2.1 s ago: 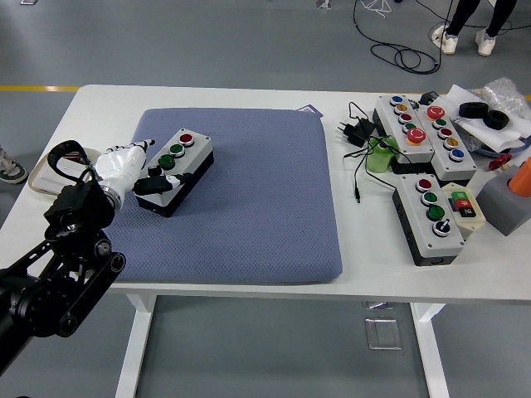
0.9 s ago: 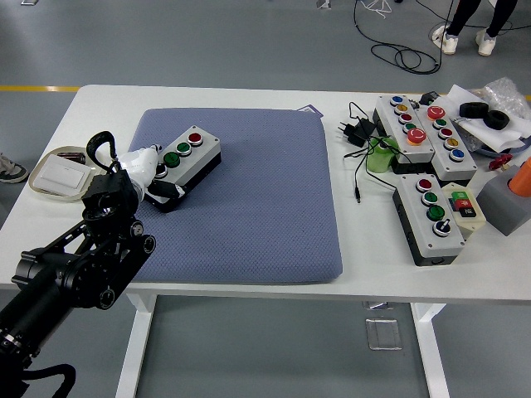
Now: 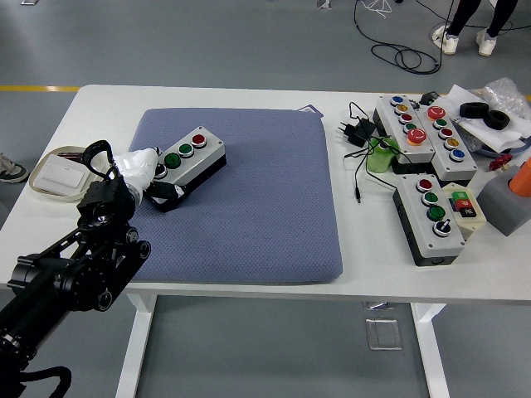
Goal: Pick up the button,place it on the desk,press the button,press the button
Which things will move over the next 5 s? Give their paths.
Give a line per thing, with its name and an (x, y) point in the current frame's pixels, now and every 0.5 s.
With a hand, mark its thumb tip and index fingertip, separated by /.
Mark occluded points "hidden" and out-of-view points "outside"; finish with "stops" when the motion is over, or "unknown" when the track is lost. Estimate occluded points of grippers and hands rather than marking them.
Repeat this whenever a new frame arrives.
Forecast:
grey four-button control box: (186, 169) (192, 167) (208, 169) (222, 179) (230, 190) (231, 195) stops
left robot hand: (187, 191)/(161, 151) (189, 183)/(169, 143) (202, 189)/(191, 146) (212, 199)/(212, 154) (217, 210)/(225, 163) (215, 214)/(228, 168) (211, 214)/(231, 166) (212, 189)/(231, 134) (225, 137)/(239, 77) (229, 162)/(245, 136) (230, 182)/(246, 168)

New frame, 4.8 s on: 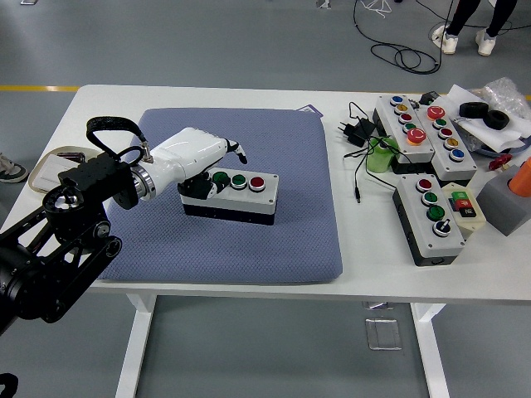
left robot hand: (229, 179)/(245, 163) (232, 187)/(247, 176) (228, 189)/(241, 179) (227, 192)/(241, 181) (226, 189)/(240, 179) (240, 187)/(255, 178) (246, 189)/(261, 180) (240, 192)/(254, 182) (232, 175)/(248, 154) (203, 115)/(198, 78) (115, 59)/(118, 43)

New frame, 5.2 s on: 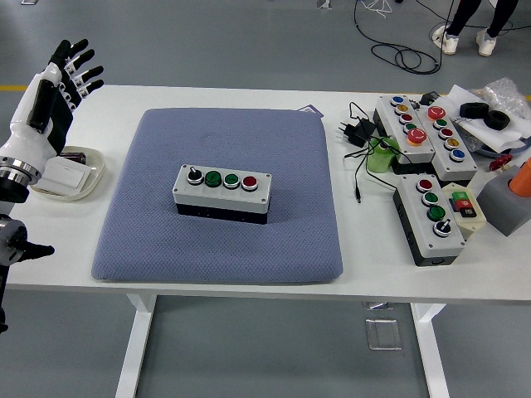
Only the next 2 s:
left robot hand: (66, 42)/(86, 41) (74, 89)/(97, 85) (80, 125)/(103, 119) (88, 143)/(110, 138) (91, 144)/(113, 139)

